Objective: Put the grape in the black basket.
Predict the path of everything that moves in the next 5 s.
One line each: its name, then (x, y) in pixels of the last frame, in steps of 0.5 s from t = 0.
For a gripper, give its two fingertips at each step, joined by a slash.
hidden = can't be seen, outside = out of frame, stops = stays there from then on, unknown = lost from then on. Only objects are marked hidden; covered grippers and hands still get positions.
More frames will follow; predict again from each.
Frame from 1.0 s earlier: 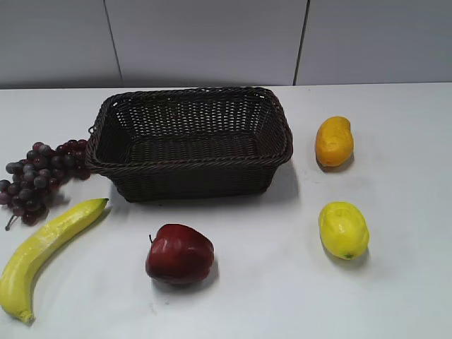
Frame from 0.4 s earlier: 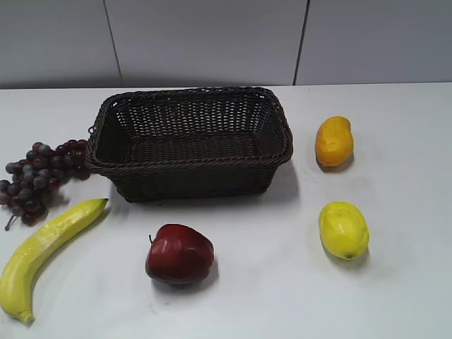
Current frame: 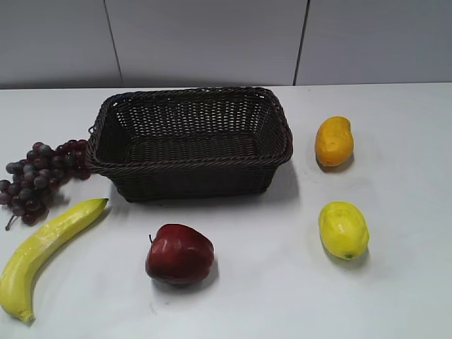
bunch of dark purple grapes: (41, 177) (41, 177) (41, 177) (40, 176) (38, 166) (43, 93) (47, 20) (115, 28) (179, 114) (216, 144) (215, 148)
robot's left gripper: outside outside outside/(14, 163) (19, 162)/(57, 174) (35, 174)/(59, 182) (22, 153)/(45, 159) outside/(24, 9) outside (176, 112)/(193, 122) (162, 90)/(196, 110) (5, 50)/(50, 63)

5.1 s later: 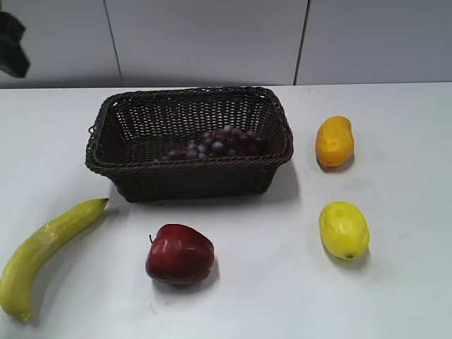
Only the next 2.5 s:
robot's left gripper: outside/(16, 70) outside outside outside stops

